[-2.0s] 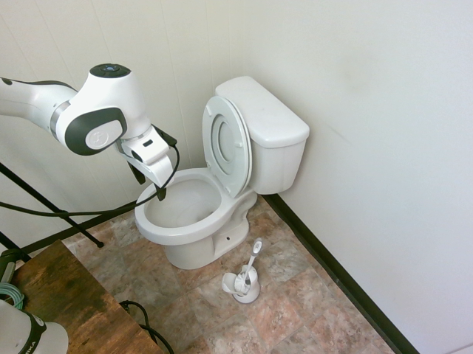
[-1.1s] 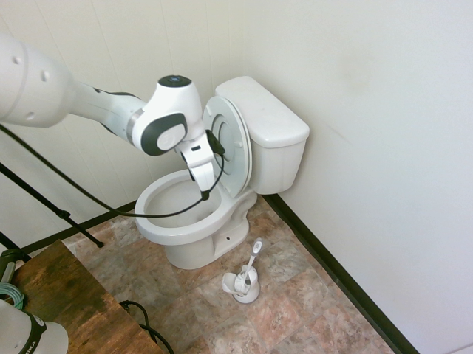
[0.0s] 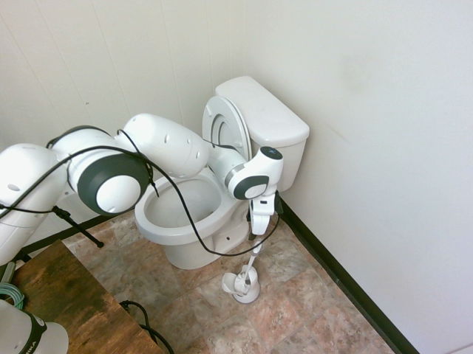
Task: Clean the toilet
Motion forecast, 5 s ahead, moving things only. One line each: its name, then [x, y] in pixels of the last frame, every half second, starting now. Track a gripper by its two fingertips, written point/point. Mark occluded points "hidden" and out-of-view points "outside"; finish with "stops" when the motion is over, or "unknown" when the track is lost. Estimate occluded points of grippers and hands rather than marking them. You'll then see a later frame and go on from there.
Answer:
white toilet brush: [248, 269] [248, 269] [248, 269] [248, 269] [248, 269] [249, 268] [250, 267] [250, 265] [247, 259] [239, 241] [216, 216]
robot gripper: [248, 221]/[251, 240] [255, 228]/[255, 247] [258, 235]/[258, 253] [258, 238]/[257, 255] [257, 240]/[257, 255] [258, 242]/[258, 252] [259, 243]/[259, 250] [261, 242]/[262, 246] [258, 235]/[260, 240] [245, 219]/[247, 225] [215, 200]/[217, 206]

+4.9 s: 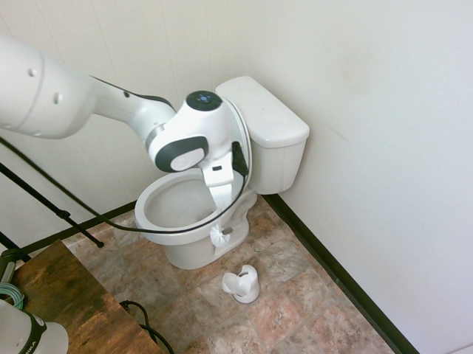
white toilet brush: [221, 220] [186, 194] [178, 186] [193, 187] [191, 191] [189, 196] [193, 201] [198, 195] [198, 192] [201, 191] [217, 212]
robot gripper: [221, 204]/[223, 210] [177, 171]/[179, 177] [168, 164]/[170, 170] [180, 165]/[182, 170] [175, 169]/[177, 174] [173, 175]/[176, 180] [179, 182]/[181, 187] [183, 175]/[185, 180] [182, 170]/[184, 175] [183, 163]/[185, 169] [202, 182]/[204, 188]

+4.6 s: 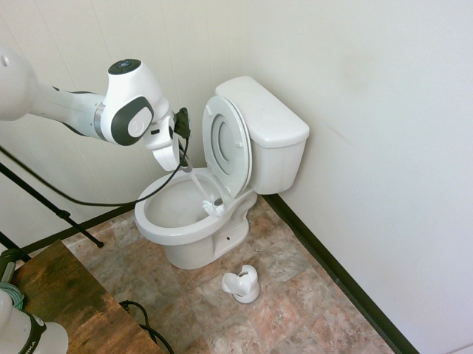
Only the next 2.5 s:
white toilet brush: [202, 190] [221, 218] [239, 245] [235, 259] [236, 265] [245, 265]
robot gripper: [183, 161]/[186, 167] [207, 187]/[208, 193] [230, 213]/[231, 219] [229, 228]/[231, 234] [236, 235]/[236, 240] [250, 241]/[250, 247]

